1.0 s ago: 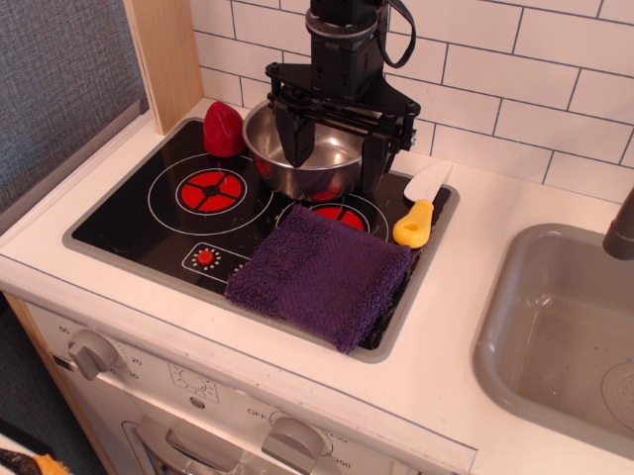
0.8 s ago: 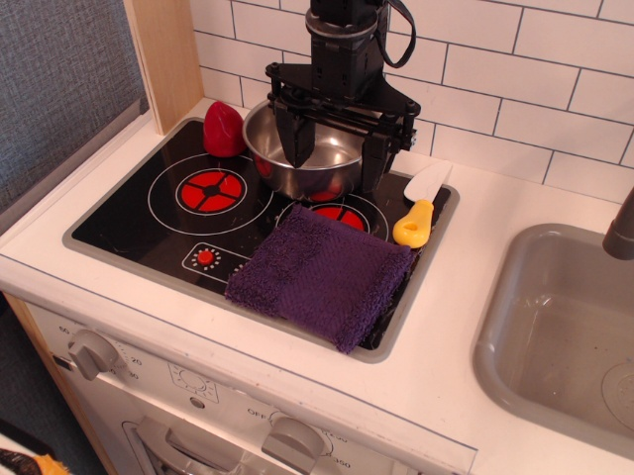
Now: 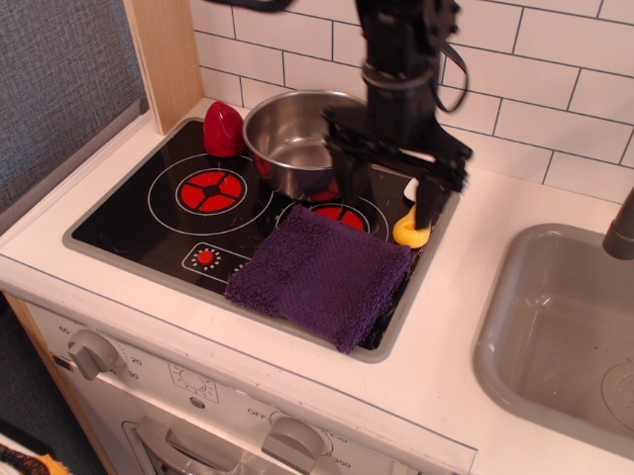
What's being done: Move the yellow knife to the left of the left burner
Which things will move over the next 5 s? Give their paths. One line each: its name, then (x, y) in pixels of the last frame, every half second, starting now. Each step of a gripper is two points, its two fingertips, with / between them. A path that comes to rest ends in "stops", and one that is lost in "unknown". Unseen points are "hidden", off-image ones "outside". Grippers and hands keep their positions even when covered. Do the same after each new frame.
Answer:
yellow-handled toy knife: (420, 206) (420, 206) (420, 206) (426, 206) (461, 134) (297, 149) (134, 165) (126, 196) (148, 205) stops
black robot gripper: (347, 204)/(421, 230) (360, 215)/(433, 239) (384, 226)/(437, 244) (399, 227)/(440, 241) (432, 158)/(477, 171) (262, 171)/(304, 187) (91, 183)/(130, 203) (87, 211)/(123, 230) (110, 225)/(142, 243) (105, 200)/(149, 220) (100, 175)/(157, 197)

